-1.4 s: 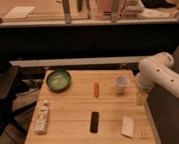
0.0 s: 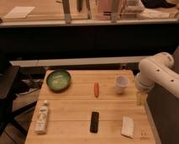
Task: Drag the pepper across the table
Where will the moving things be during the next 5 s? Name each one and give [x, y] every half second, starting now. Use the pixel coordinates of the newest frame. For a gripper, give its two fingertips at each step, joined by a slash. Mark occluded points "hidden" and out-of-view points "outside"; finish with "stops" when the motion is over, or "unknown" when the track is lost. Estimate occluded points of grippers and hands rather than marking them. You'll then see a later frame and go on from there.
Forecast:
robot's right gripper: [139, 104]/[133, 83] [139, 104]/[133, 83] [130, 99]/[123, 80] [125, 97]/[117, 78] [122, 96]/[112, 78] [119, 94]/[108, 78] [116, 93]/[104, 78] [114, 92]/[102, 78] [112, 92]/[99, 79] [110, 92]/[97, 81] [109, 93]/[96, 82]

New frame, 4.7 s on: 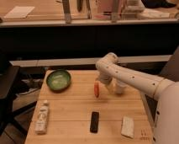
red pepper: [96, 90] [96, 90] [96, 90] [96, 90] [96, 90] [97, 91] [98, 92] [99, 92] [100, 92] [102, 93] [103, 93]
robot's right gripper: [109, 93]/[96, 81] [108, 93]/[94, 83] [107, 94]/[93, 84] [106, 94]/[92, 85] [106, 94]/[92, 86] [105, 94]/[91, 86] [101, 91]/[95, 88] [99, 90]/[98, 89] [100, 90]/[99, 90] [102, 90]/[101, 90] [102, 91]/[102, 90]

